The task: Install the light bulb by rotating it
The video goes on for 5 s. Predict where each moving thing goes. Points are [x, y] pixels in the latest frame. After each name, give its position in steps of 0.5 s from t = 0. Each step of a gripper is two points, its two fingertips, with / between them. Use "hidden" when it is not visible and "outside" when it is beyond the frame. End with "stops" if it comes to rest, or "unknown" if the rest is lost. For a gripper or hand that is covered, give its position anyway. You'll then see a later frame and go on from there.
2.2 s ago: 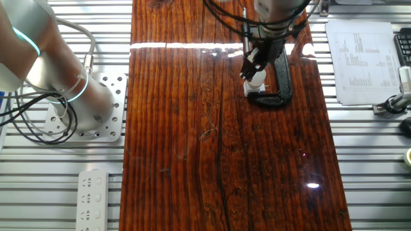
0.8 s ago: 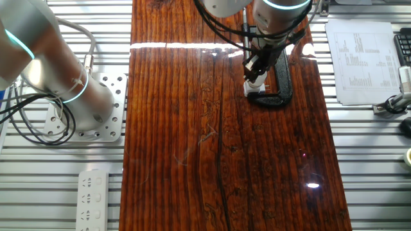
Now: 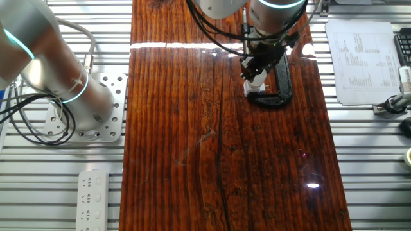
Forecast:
gripper: [253, 79]/[266, 72] [252, 78]/[266, 73] [251, 77]/[267, 75] [251, 76]/[267, 76] [251, 74]/[266, 78] [251, 73]/[265, 79] [252, 72]/[265, 81] [254, 70]/[263, 82] [255, 70]/[262, 83] stops

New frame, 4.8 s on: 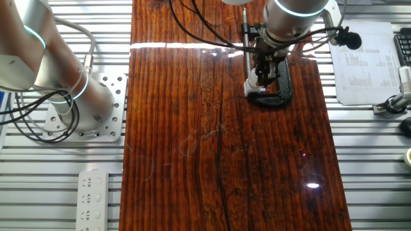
gripper: [257, 69]/[260, 83] [257, 69]/[259, 83] [257, 69]/[261, 83] [256, 60]/[264, 86] [253, 55]/[267, 84] [249, 58]/[269, 76] [245, 61]/[272, 69] [245, 65]/[268, 61] [247, 69]/[263, 59] [250, 78]/[264, 64] [253, 78]/[267, 64]

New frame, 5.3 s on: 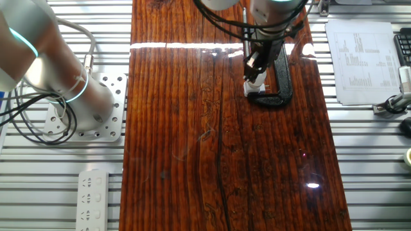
gripper: [254, 80]/[267, 66] [254, 81]/[267, 68] [255, 79]/[265, 70] [255, 79]/[266, 71] [254, 79]/[266, 72] [253, 79]/[267, 73] stops

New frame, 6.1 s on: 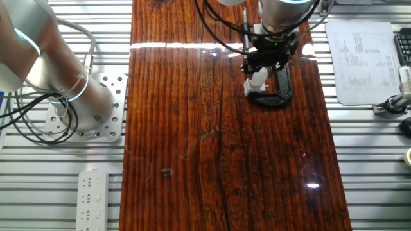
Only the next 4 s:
gripper: [253, 77]/[268, 75] [252, 76]/[268, 75] [244, 74]/[277, 72] [246, 69]/[283, 70] [251, 68]/[282, 73] [256, 69]/[277, 79] [259, 71]/[274, 85] [264, 78]/[268, 85] [266, 82]/[266, 82]

